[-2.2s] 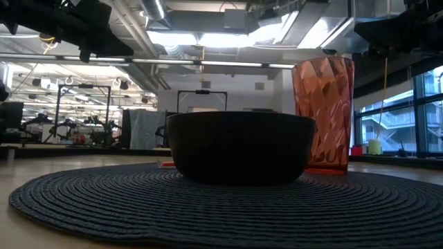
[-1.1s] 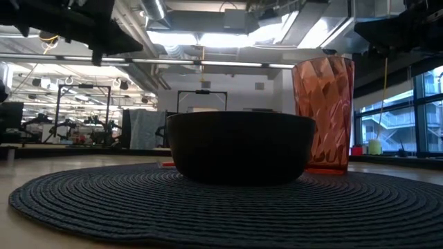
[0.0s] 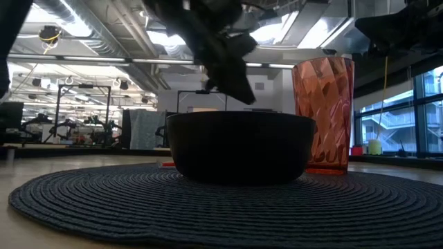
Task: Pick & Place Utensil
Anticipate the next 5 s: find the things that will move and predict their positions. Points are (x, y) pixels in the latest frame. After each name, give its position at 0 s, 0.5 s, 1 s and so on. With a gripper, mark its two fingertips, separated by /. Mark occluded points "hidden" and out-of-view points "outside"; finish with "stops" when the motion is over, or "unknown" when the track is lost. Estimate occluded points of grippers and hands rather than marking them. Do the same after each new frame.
red straw: (232, 165) (232, 165) (232, 165) (232, 165) (232, 164) (232, 161) (233, 146) (235, 121) (242, 66) (249, 12) (269, 1)
black bowl: (241, 147) (241, 147) (241, 147) (241, 147) (241, 142) (244, 133) (244, 139) (244, 147) stops
robot's left gripper: (251, 102)/(253, 101) (267, 139)/(274, 135) (258, 153)/(264, 152) (254, 164)/(260, 164) (255, 164)/(258, 165) (257, 164)/(257, 164) (265, 150)/(265, 151) (250, 125)/(250, 125) (259, 48)/(259, 48) outside outside

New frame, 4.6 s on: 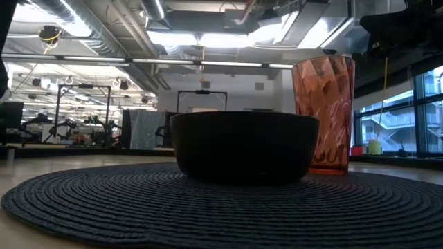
red straw: (251, 1) (273, 1) (296, 8) (318, 24) (321, 39) (321, 52) (320, 56) (320, 61) (330, 68) (342, 74) (346, 76)
robot's left gripper: outside outside outside outside outside (330, 5)/(331, 4) (327, 11)/(330, 5) (329, 15)/(333, 2) (334, 42)/(338, 31) (336, 34)/(342, 27) outside

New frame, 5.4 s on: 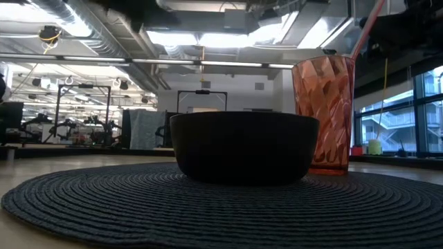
robot's left gripper: (181, 22)/(181, 22) (151, 16)/(151, 16) (136, 22)/(136, 22) (135, 50)/(135, 50) (135, 58)/(135, 58) (135, 53)/(135, 53) (135, 53)/(135, 53) (135, 54)/(135, 53) (135, 56)/(135, 56) stops
robot's right gripper: (362, 19)/(361, 19) (363, 17)/(362, 18) (364, 9)/(363, 10) (347, 34)/(346, 34) (321, 52)/(321, 52) (289, 51)/(289, 51) (255, 72)/(255, 72) (223, 85)/(223, 86) (210, 98)/(204, 102) (209, 124)/(201, 127) (212, 150)/(207, 150)

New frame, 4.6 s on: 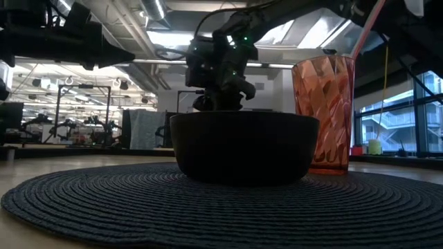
red straw: (346, 76) (343, 78) (341, 80) stops
red-handled fork: hidden hidden hidden hidden hidden hidden (177, 60) (178, 13) (164, 52) (181, 88) (191, 107)
robot's right gripper: (206, 126)/(199, 128) (213, 154)/(209, 153) (213, 154)/(211, 154) (213, 154)/(211, 154) (213, 151)/(212, 151) (201, 127)/(200, 127) (179, 48)/(178, 51) outside (155, 46)/(153, 51) (178, 77)/(177, 80) (191, 101)/(191, 103)

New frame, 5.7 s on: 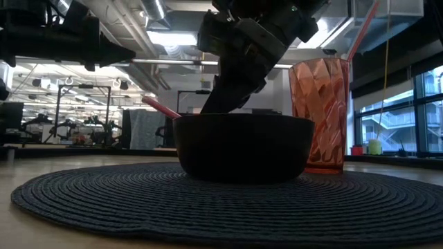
robot's left gripper: (136, 55)/(136, 55) (136, 55)/(136, 55) (136, 57)/(136, 57) (136, 58)/(136, 58) (134, 61)/(134, 61) (135, 62)/(135, 62) (135, 62)/(135, 62) (135, 62)/(135, 62) (135, 61)/(135, 61) (135, 62)/(135, 61) (146, 31)/(146, 31)
robot's right gripper: (192, 103)/(192, 108) (191, 32)/(189, 39) outside outside outside outside (362, 9)/(362, 9) (356, 16)/(355, 16) (347, 45)/(346, 45) stops

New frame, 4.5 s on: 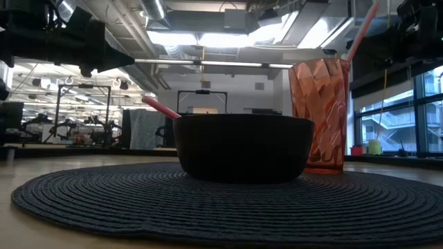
orange utensil: hidden hidden hidden hidden hidden hidden hidden hidden hidden (201, 145) (192, 149)
robot's left gripper: (135, 62)/(135, 61) (146, 31)/(146, 31) (195, 72)/(195, 72) (213, 135)/(213, 135) (213, 139)/(219, 139) (214, 141)/(222, 139) (206, 161)/(215, 160) (203, 163)/(207, 164) (204, 162)/(204, 162) (203, 136)/(203, 136) (195, 141)/(196, 141)

